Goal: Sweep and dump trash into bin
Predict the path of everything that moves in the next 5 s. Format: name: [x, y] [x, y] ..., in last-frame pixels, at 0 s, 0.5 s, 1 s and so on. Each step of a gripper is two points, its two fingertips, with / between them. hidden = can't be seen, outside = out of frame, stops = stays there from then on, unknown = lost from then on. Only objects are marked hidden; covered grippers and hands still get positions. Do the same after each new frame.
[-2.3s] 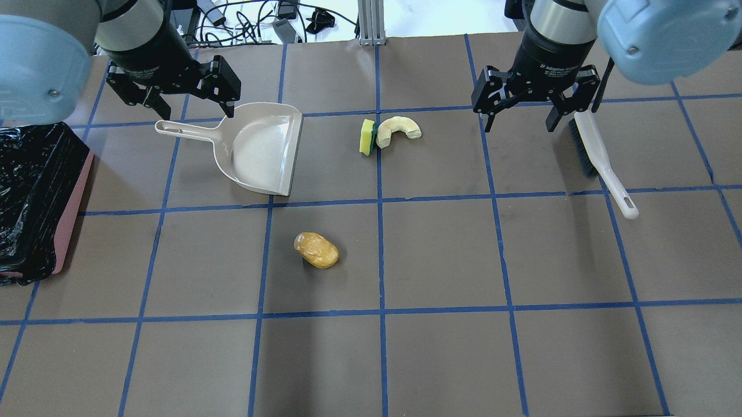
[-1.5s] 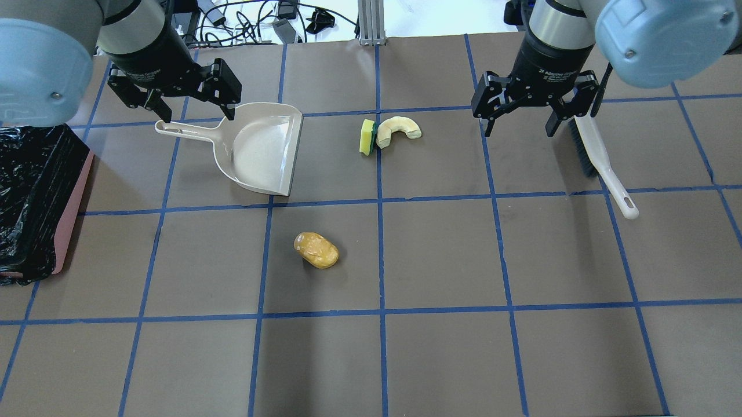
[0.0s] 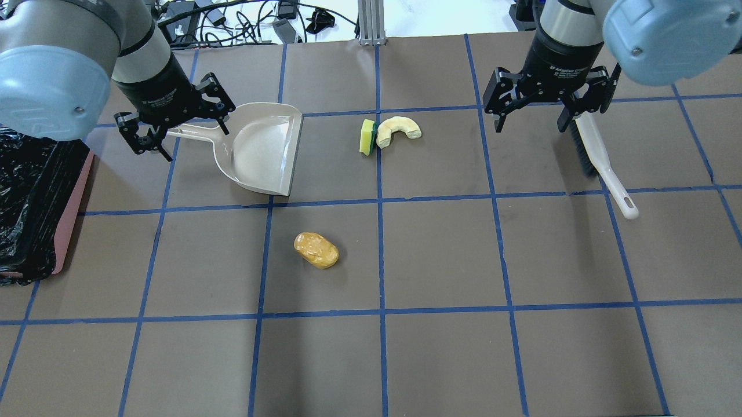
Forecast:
beige dustpan: [243, 146] [243, 146] [243, 146] [243, 146] [243, 146] [243, 146] [243, 146] [243, 146] [243, 146] [242, 139] [258, 125]
robot's left gripper: [173, 157]/[224, 133] [166, 136]/[201, 102] [176, 111]/[199, 75] [168, 112]/[184, 76] [153, 124]/[165, 90] [164, 131]/[174, 99] [171, 140]/[181, 111] [173, 146]/[182, 118] [177, 146]/[184, 124] [181, 140]/[184, 129] [188, 126]/[188, 114]
robot's right gripper: [500, 128]/[557, 128] [522, 124]/[578, 123] [574, 148]/[623, 145] [588, 181]/[636, 178] [602, 187]/[648, 185] [603, 189]/[645, 187] [608, 191]/[651, 187] [601, 202]/[640, 197] [600, 201]/[637, 196] [601, 200]/[631, 196] [606, 201]/[623, 199]

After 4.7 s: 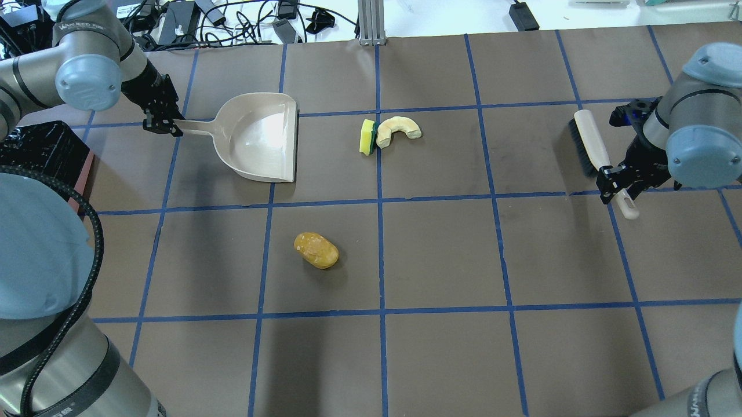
beige dustpan: [241, 136] [270, 119] [282, 126] [293, 137] [305, 147] [308, 144] [309, 142] [312, 143] [318, 146] stops
white hand brush with black bristles: [599, 159] [597, 159] [564, 153] [526, 146] [489, 139] [445, 140] [424, 145] [406, 153] [409, 149] [413, 145] [422, 140]
yellow and green sponge: [368, 137] [368, 137] [368, 137] [368, 137] [368, 137] [368, 135] [362, 131] [350, 127] [345, 126] [340, 126] [328, 122]
pale curved pastry: [398, 130] [398, 130] [398, 130] [398, 130] [398, 130] [398, 130] [388, 129] [373, 130] [365, 135] [357, 140] [344, 140]
robot's left gripper: [180, 137]/[182, 126] [202, 121]/[202, 110] [234, 127]/[236, 116] [243, 137]/[245, 126] [246, 139]/[249, 128] [248, 136]/[250, 124] [249, 134]/[252, 123] [252, 135]/[254, 124] [264, 137]/[266, 126] [273, 146]/[276, 135] [261, 136]/[264, 125]
robot's right gripper: [603, 200]/[629, 197] [609, 200]/[621, 199] [601, 187]/[613, 185] [550, 173]/[562, 172] [477, 180]/[489, 180] [442, 182]/[453, 182] [424, 188]/[436, 188] [395, 200]/[407, 200] [367, 206]/[379, 207] [386, 198]/[398, 198] [428, 181]/[441, 182]

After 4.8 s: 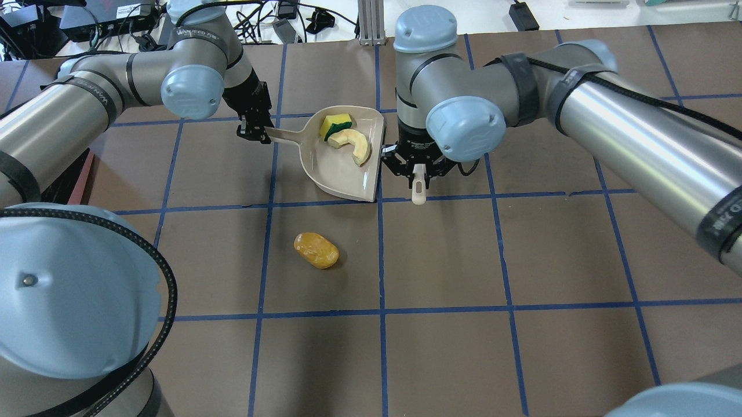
beige dustpan: [328, 151] [305, 141] [281, 132] [251, 177] [232, 224] [227, 228] [239, 226] [248, 239] [258, 244] [264, 246] [268, 249]
white hand brush with black bristles: [415, 142] [434, 135] [454, 128] [458, 127] [454, 145] [426, 175] [389, 234] [366, 274] [341, 288] [327, 288] [319, 284]
yellow and green sponge: [336, 125] [313, 115] [289, 105] [263, 148] [246, 192] [238, 199] [248, 198] [258, 211] [266, 215] [273, 217] [279, 219]
pale curved pastry: [351, 144] [329, 134] [306, 124] [278, 167] [260, 212] [255, 217] [266, 216] [276, 227] [283, 232] hidden hidden
robot's left gripper: [268, 144]/[271, 133] [245, 119]/[247, 107] [210, 123]/[213, 110] [172, 165]/[178, 152] [158, 210]/[165, 197] [157, 230]/[161, 216] [164, 224]/[167, 210] [181, 245]/[184, 231] [188, 251]/[191, 237] [195, 249]/[198, 235] [205, 250]/[208, 236]
robot's right gripper: [411, 186]/[424, 187] [449, 177]/[462, 178] [451, 175]/[465, 175] [452, 174]/[466, 175] [450, 191]/[465, 192] [425, 216]/[439, 216] [384, 273]/[398, 274] [360, 317]/[374, 319] [335, 325]/[348, 328] [303, 322]/[316, 325] [286, 315]/[300, 319]

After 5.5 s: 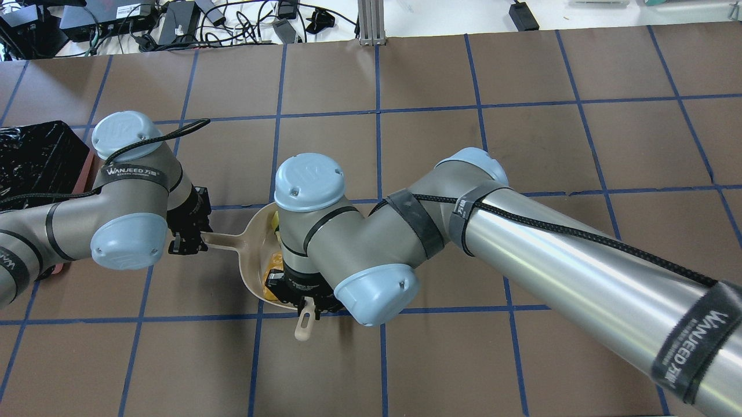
beige dustpan: [272, 251] [265, 243] [247, 194] [207, 162] [159, 151] [108, 149] [60, 147] [17, 145] [8, 147] [3, 148] hidden
white hand brush with black bristles: [311, 280] [363, 240] [442, 183] [522, 153] [574, 146] [590, 144] [593, 144] [596, 144] stops
yellow and green sponge: [286, 221] [286, 209] [264, 160] [224, 129] [177, 118] [127, 116] [72, 115] [22, 115] hidden hidden hidden
pale curved pastry: hidden [287, 239] [266, 191] [225, 161] [177, 152] [126, 151] [73, 149] [24, 147] hidden hidden hidden
golden brown bread roll: [278, 276] [272, 264] [251, 215] [220, 194] [166, 189] [112, 188] [62, 183] [17, 178] hidden hidden hidden
robot's left gripper: [205, 250]/[209, 236] [200, 242]/[206, 229] [174, 195]/[179, 181] [133, 167]/[139, 153] [81, 158]/[88, 144] [31, 157]/[39, 143] outside outside outside outside outside
robot's right gripper: [303, 311]/[316, 314] [352, 284]/[367, 286] [437, 231]/[452, 232] [524, 197]/[539, 197] [585, 190]/[600, 189] [600, 186]/[613, 185] [607, 182]/[620, 181] [607, 184]/[619, 182] [605, 184]/[617, 183] [602, 186]/[614, 185] [600, 181]/[618, 181]

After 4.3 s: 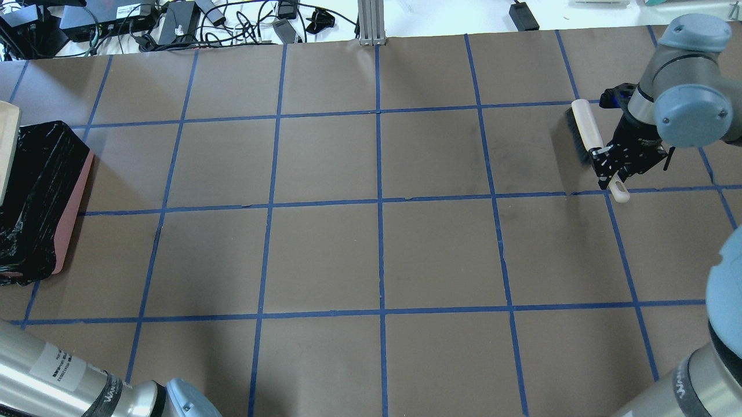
beige dustpan: [3, 148] hidden hidden hidden hidden hidden hidden hidden [9, 122] [42, 119] [106, 97]
robot's left gripper: outside outside outside outside outside outside outside outside outside outside [22, 94]/[29, 81]
robot's right gripper: [602, 186]/[615, 185] [602, 183]/[615, 183] [596, 179]/[624, 178] [595, 170]/[634, 169] [599, 151]/[647, 151] [584, 135]/[637, 132] [555, 122]/[609, 115] [554, 112]/[612, 106] [542, 117]/[599, 114] [517, 121]/[576, 118] [513, 122]/[572, 119]

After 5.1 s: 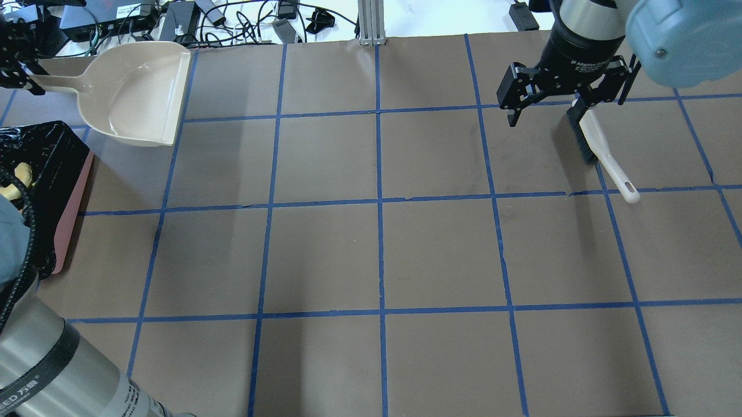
beige dustpan: [121, 91] [176, 90] [207, 120] [222, 133] [225, 138] [229, 147] [232, 152] stops
robot's left gripper: [39, 95]/[44, 82] [103, 98]/[106, 87] [139, 117]/[143, 106] [155, 126]/[159, 116] [159, 133]/[163, 123] [165, 147]/[169, 136] [169, 150]/[173, 140] [163, 153]/[170, 132] [150, 137]/[159, 104] [128, 94]/[135, 56] [131, 71]/[151, 28]

